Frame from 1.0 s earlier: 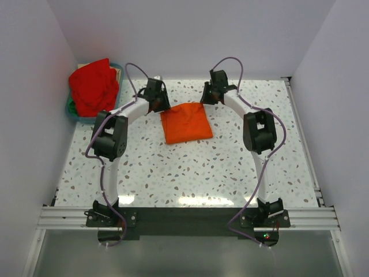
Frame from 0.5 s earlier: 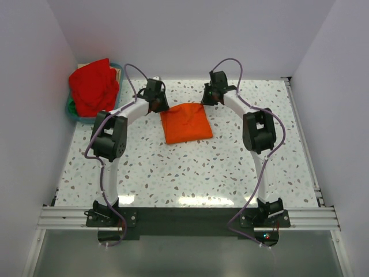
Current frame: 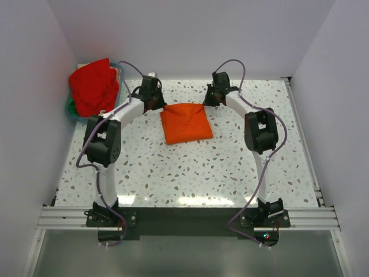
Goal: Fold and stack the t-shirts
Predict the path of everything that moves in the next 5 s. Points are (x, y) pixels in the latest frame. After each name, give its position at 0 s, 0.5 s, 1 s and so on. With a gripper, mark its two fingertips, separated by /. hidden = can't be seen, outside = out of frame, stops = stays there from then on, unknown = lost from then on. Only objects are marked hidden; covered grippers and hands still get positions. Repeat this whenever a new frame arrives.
folded orange t-shirt: (186, 122) (182, 120) (182, 120) (182, 120) (182, 120) (182, 120) (183, 121) (192, 126) (232, 133) (269, 153) (277, 164)
robot's left gripper: (164, 105)/(164, 105) (158, 105)/(158, 104) (153, 106)/(161, 103) (174, 117)/(177, 116) (173, 118)/(175, 117) (173, 118)/(176, 117) (174, 118)/(177, 117) (171, 105)/(174, 105) (163, 106)/(166, 106) (162, 109)/(166, 108) (162, 111)/(166, 111)
robot's right gripper: (204, 104)/(204, 104) (202, 95)/(205, 96) (198, 102)/(205, 104) (194, 117)/(200, 119) (198, 114)/(206, 117) (197, 111)/(205, 113) (190, 117)/(195, 118) (206, 126)/(206, 126) (246, 140)/(246, 141) (283, 164)/(283, 165) (291, 175)/(292, 177)

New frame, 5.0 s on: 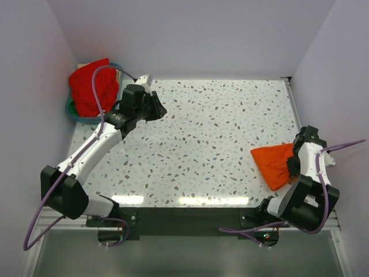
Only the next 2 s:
robot's left gripper: (162, 112)/(166, 111) (161, 113)/(165, 113) (155, 120)/(161, 120) (146, 133)/(152, 133) (145, 137)/(151, 137)
robot's right gripper: (291, 174)/(292, 178) (282, 159)/(292, 177) (232, 139)/(249, 149) (200, 141)/(218, 142) (202, 140)/(221, 139)

